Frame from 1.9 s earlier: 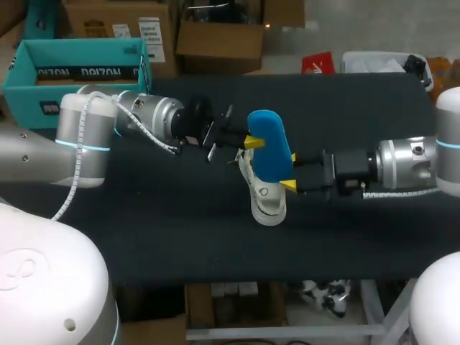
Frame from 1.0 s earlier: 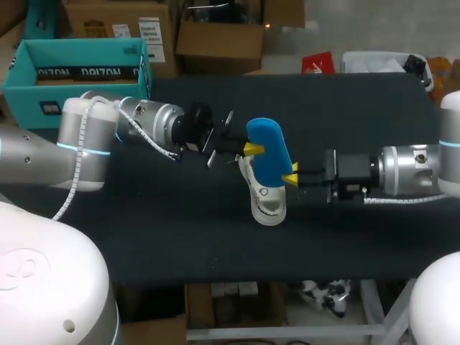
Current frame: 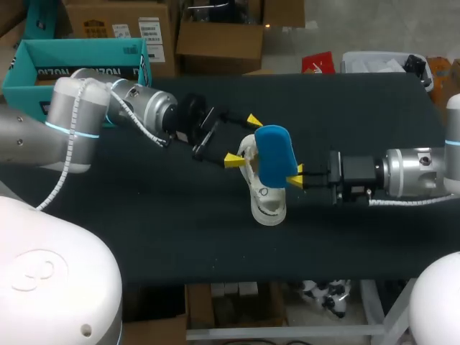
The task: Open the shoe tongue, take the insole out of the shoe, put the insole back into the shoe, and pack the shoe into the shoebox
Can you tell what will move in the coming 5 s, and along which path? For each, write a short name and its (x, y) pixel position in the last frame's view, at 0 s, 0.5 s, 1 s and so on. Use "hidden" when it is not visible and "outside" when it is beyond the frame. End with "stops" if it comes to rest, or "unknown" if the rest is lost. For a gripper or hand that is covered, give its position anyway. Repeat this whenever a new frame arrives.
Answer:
blue and white insole: (275, 157) (275, 159) (275, 166) (270, 173) (267, 178) (266, 180) (265, 180) (264, 180) (263, 181) (256, 183) (262, 185)
robot's left gripper: (248, 140) (248, 141) (236, 130) (233, 129) (233, 127) (231, 130) (231, 132) (231, 132) (232, 132) (222, 151) (220, 164)
robot's right gripper: (292, 178) (292, 179) (291, 186) (285, 189) (283, 191) (282, 192) (280, 190) (280, 190) (280, 190) (273, 191) (280, 193)

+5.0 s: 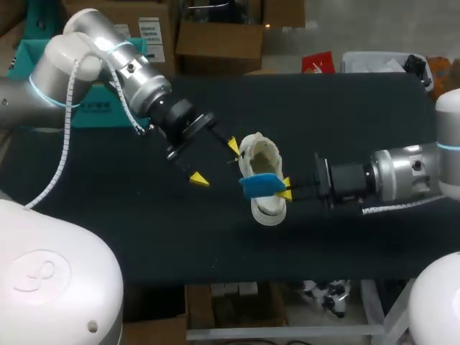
robot's left gripper: (220, 164) (230, 184) (237, 185) (245, 187) (248, 188) (254, 184) (258, 174) stops

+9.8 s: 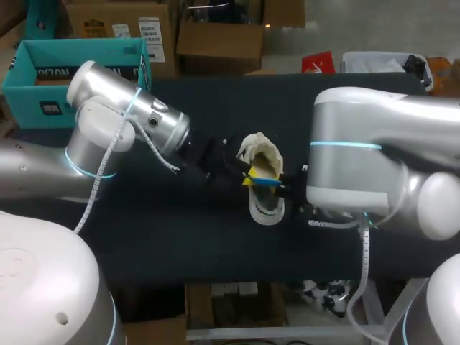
robot's left gripper: (254, 178) (254, 179) (253, 179) (256, 177) (257, 179) (256, 180) (256, 181) (248, 178) (234, 182) (215, 182) (201, 185)
robot's right gripper: (276, 187) (275, 190) (274, 188) (273, 186) (274, 187) (274, 189) (270, 189) (271, 188) (275, 195) (278, 200) (270, 196)

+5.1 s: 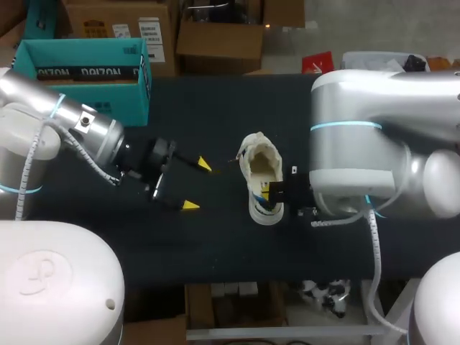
robot's left gripper: (199, 185) (188, 183) (185, 185) (190, 181) (182, 175) (182, 175) (182, 176) (182, 176) (198, 176) (199, 180) (218, 180)
robot's right gripper: (268, 195) (265, 197) (262, 201) (261, 202) (274, 198) (282, 186) (294, 178) (303, 174) (303, 173) (311, 167) (327, 154)

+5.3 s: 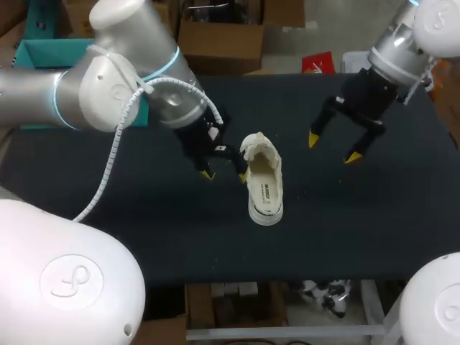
blue and white insole: (264, 181) (264, 181) (264, 181) (264, 181) (259, 180) (240, 168) (221, 157) (178, 130) (130, 99) (82, 68) (73, 74)
white and black sneaker: (262, 179) (262, 179) (262, 179) (262, 179) (258, 177) (240, 164) (223, 152) (180, 125) (131, 93) (82, 62) (74, 69)
robot's left gripper: (226, 172) (242, 166) (250, 170) (246, 168) (243, 164) (225, 157) (207, 144) (155, 71) (81, 24) (55, 28) (54, 52)
robot's right gripper: (333, 150) (335, 155) (342, 158) (346, 161) (347, 165) (359, 160) (362, 157) stops

